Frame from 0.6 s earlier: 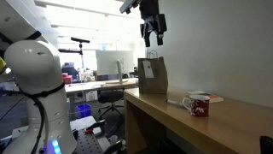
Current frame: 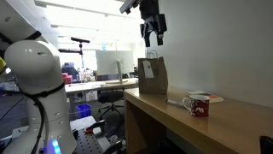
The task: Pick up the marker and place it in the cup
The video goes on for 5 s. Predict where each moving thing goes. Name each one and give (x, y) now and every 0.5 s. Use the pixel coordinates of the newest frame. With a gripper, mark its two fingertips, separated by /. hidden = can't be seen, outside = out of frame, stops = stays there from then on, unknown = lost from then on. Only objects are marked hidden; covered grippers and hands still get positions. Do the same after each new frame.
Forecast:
grey marker with black cap: (176, 103) (176, 103) (176, 103) (176, 103) (176, 103) (176, 103) (176, 103) (176, 103) (175, 101) (173, 89) (173, 76)
gripper: (161, 45)/(149, 47) (161, 45)/(149, 47) (166, 49)/(158, 49) (164, 66)/(162, 65) (169, 83)/(171, 80) (173, 94)/(176, 89) (171, 98)/(175, 93) (167, 101)/(171, 98) (170, 104)/(172, 103) (168, 91)/(169, 90) (167, 73)/(168, 72)

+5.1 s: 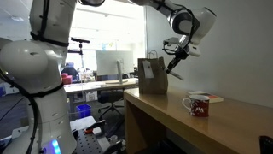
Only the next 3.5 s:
grey marker with black cap: (173, 74) (179, 79) (186, 83) (191, 88) (193, 92) (194, 97) (195, 99) (195, 99)
gripper: (168, 73)/(169, 72) (175, 77)/(176, 76) (184, 83)/(185, 82) (186, 86)/(187, 84) (185, 85)/(188, 83) (186, 73)/(190, 69) (189, 64)/(189, 62) (195, 63)/(195, 63)

